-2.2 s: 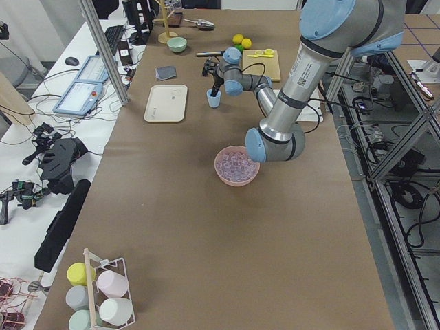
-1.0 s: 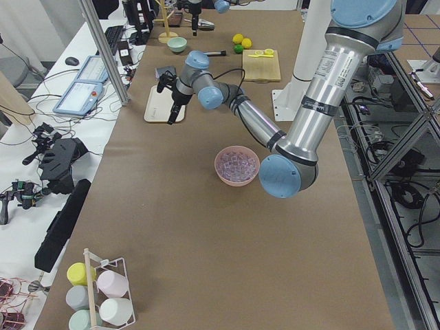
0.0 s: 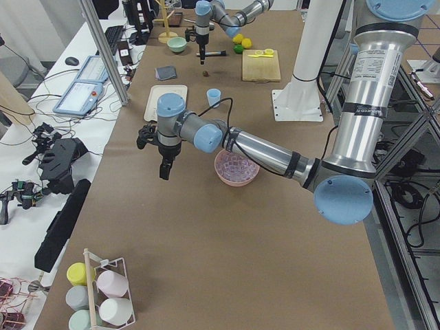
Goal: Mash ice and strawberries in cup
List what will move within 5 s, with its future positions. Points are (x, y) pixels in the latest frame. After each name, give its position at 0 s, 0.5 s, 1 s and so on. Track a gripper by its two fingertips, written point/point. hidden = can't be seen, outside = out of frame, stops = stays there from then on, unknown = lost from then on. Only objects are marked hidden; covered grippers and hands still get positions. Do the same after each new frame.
small red strawberry: (206, 74) (206, 74) (206, 74) (206, 74) (205, 73) (203, 72) (204, 76) (206, 81) (207, 87) hidden hidden
robot's left gripper: (166, 178)/(172, 160) (166, 180)/(172, 162) (167, 181)/(173, 162) (167, 181)/(174, 162) (167, 181)/(173, 162) (167, 181)/(173, 162) (167, 181)/(173, 162) (170, 184)/(175, 166) (172, 187)/(177, 169) (172, 190)/(178, 171) (173, 191)/(179, 172)
robot's right gripper: (201, 62)/(201, 55) (203, 74)/(202, 67) (206, 78)/(205, 70) (205, 77)/(204, 69) (204, 76)/(203, 70) (202, 75)/(202, 72) (195, 69)/(195, 67) (193, 75)/(192, 73) (203, 88)/(202, 86) (210, 93)/(208, 91) (211, 93)/(209, 89)

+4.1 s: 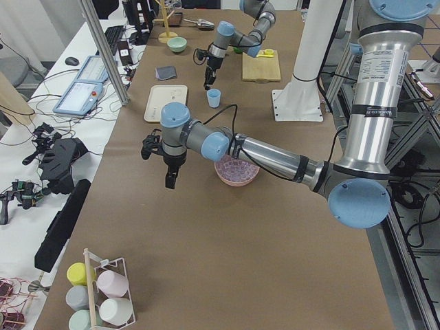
robot's left gripper: (172, 188)/(177, 169) (173, 190)/(178, 171) (173, 191)/(179, 172) (171, 189)/(177, 170) (170, 187)/(177, 168) (170, 184)/(176, 166) (168, 181)/(175, 163) stops
robot's right gripper: (206, 90)/(205, 88) (210, 93)/(209, 91) (211, 93)/(208, 87) (203, 80)/(201, 73) (191, 54)/(191, 48) (191, 45)/(193, 38) (195, 50)/(197, 42) (197, 52)/(198, 45) (199, 55)/(199, 48) (201, 56)/(201, 49) (202, 57)/(202, 51)

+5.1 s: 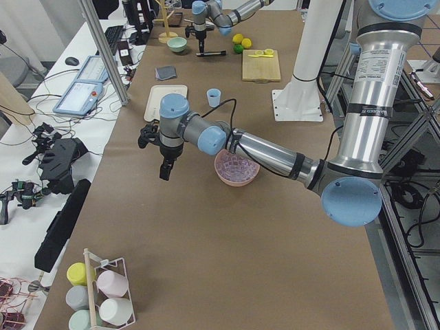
metal muddler with black tip: (211, 54) (206, 48) (202, 43) (197, 38) (195, 35) (200, 46) (206, 58) (209, 63) (212, 68) (209, 72) (206, 75)
robot's left gripper: (166, 180)/(174, 162) (166, 179)/(174, 161) (166, 179)/(174, 161) (167, 180)/(174, 162) (168, 188)/(174, 170) (166, 205)/(171, 185) (164, 224)/(170, 202) (165, 227)/(171, 205) (166, 229)/(171, 208) stops
robot's right gripper: (202, 57)/(202, 52) (202, 57)/(203, 53) (200, 55)/(200, 53) (188, 41)/(187, 39) (182, 29)/(181, 28) (189, 43)/(187, 42) (202, 53)/(199, 52) (206, 56)/(203, 56) (206, 60)/(203, 59) (204, 62)/(200, 61) (201, 68)/(198, 66)

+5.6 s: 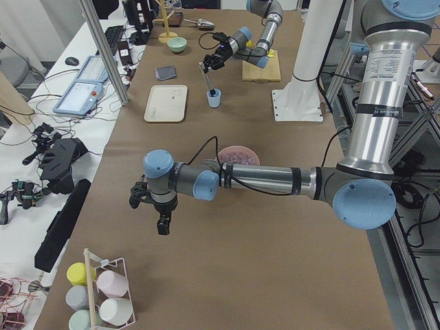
metal muddler with black tip: (208, 79) (208, 83) (209, 85) (207, 81) (204, 76) (203, 74) (205, 79) (207, 84) (208, 84) (204, 75) (196, 61)
robot's right gripper: (202, 72)/(199, 70) (203, 76)/(200, 74) (204, 78)/(201, 76) (202, 75)/(200, 74) (198, 66)/(195, 64) (198, 66)/(195, 64) (201, 73)/(198, 72) (202, 77)/(200, 76) (203, 78)/(200, 77) (200, 70)/(197, 68) (191, 51)/(188, 50)

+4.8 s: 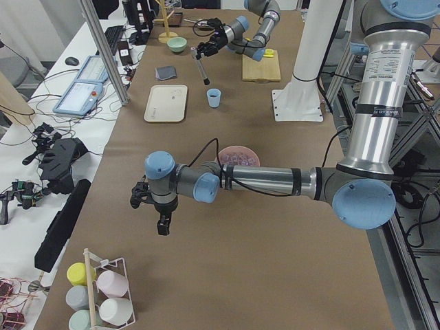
metal muddler with black tip: (200, 67) (189, 53) (189, 47) (195, 47) (202, 46) (206, 48) (208, 50) stops
robot's left gripper: (167, 233)/(173, 212) (165, 230)/(171, 208) (162, 226)/(169, 205) (160, 225)/(168, 204) (159, 224)/(167, 203) (158, 223)/(167, 203) (157, 224)/(166, 203) (156, 223)/(165, 202) (155, 221)/(164, 201) (156, 222)/(165, 201) (158, 230)/(166, 208)
robot's right gripper: (195, 59)/(192, 58) (183, 44)/(180, 42) (177, 42)/(176, 40) (184, 43)/(183, 41) (193, 47)/(193, 45) (198, 53)/(198, 51) (200, 53)/(200, 51) (198, 53)/(199, 46) (194, 35)/(194, 28) (202, 15)/(202, 9) (208, 7)/(208, 2)

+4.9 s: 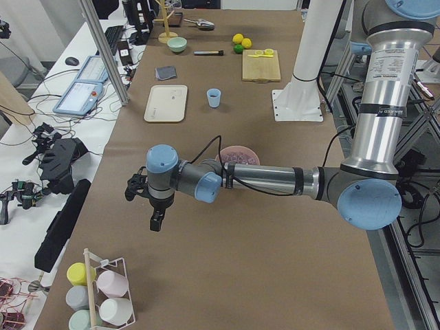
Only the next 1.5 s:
robot's left gripper: (158, 229)/(165, 207) (163, 236)/(170, 214) (169, 242)/(175, 219) (171, 243)/(176, 220)

